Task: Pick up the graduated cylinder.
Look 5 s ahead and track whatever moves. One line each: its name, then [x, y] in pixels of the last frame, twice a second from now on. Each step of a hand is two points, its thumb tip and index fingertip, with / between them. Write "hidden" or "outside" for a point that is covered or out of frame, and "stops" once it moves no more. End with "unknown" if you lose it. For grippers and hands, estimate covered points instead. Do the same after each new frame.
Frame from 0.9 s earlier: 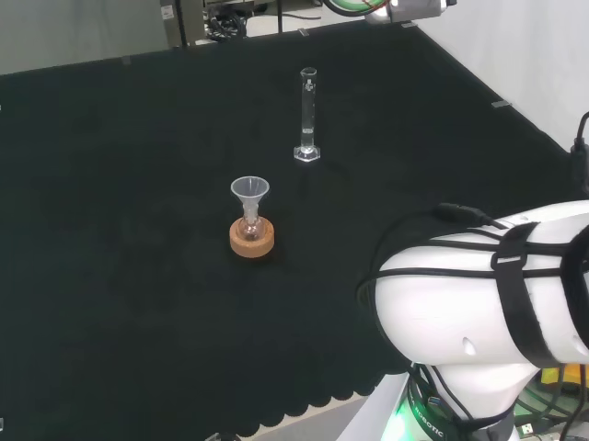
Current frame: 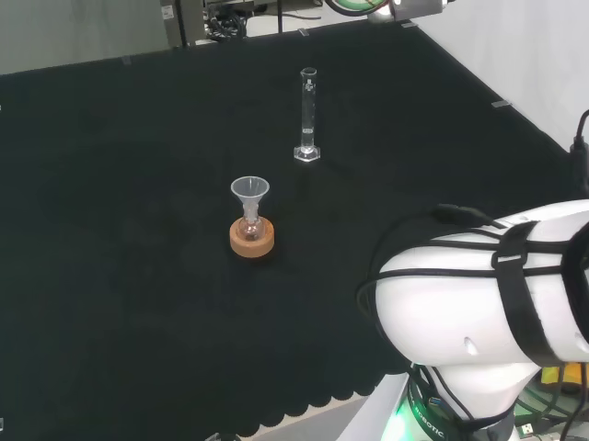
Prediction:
five-fingered robot hand: outside outside outside [295, 6]/[308, 0] [302, 23]/[312, 0] [313, 43]/[320, 8] [323, 65]/[330, 27] [322, 88]/[325, 46] [318, 102]/[317, 60] [311, 108]/[306, 69] [309, 114]/[303, 75]

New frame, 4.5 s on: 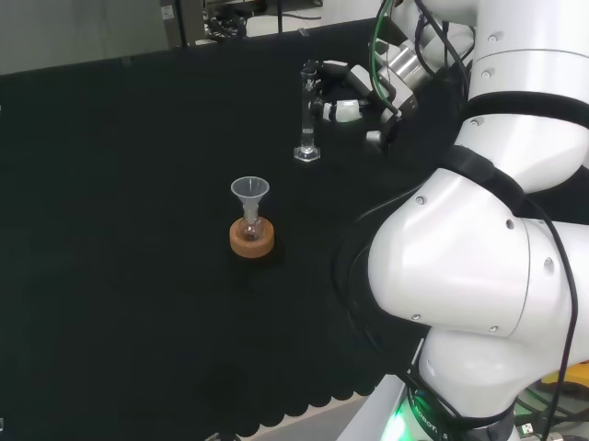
clear glass graduated cylinder: [307, 116] [307, 116] [307, 116] [307, 116] [307, 116] [307, 116] [309, 116] [312, 115] [314, 114] [318, 108] [324, 105]
five-fingered robot hand: [311, 108]/[306, 69] [309, 114]/[303, 75] [306, 119]/[300, 82] [304, 123]/[297, 87] [301, 124]/[295, 90] [298, 125]/[293, 93] [297, 124]/[295, 96] [298, 122]/[299, 99] [299, 118]/[302, 101] [302, 111]/[304, 96] [308, 108]/[308, 92]

